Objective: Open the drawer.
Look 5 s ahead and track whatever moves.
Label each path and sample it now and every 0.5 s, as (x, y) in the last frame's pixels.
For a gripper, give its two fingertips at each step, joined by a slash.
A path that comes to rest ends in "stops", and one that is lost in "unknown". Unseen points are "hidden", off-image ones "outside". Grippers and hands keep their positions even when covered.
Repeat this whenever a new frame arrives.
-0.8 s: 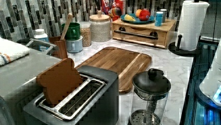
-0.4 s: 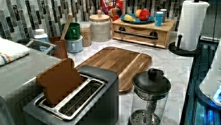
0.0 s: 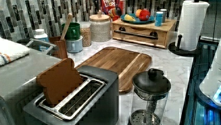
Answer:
black robot gripper: (97, 8)/(107, 3) (104, 13)/(112, 9) (110, 19)/(118, 15) (116, 24)/(123, 19) (122, 26)/(128, 21) (126, 29)/(131, 23) (125, 32)/(131, 26) (124, 35)/(130, 29) (126, 40)/(132, 33) (126, 41)/(132, 34) (122, 41)/(130, 35)

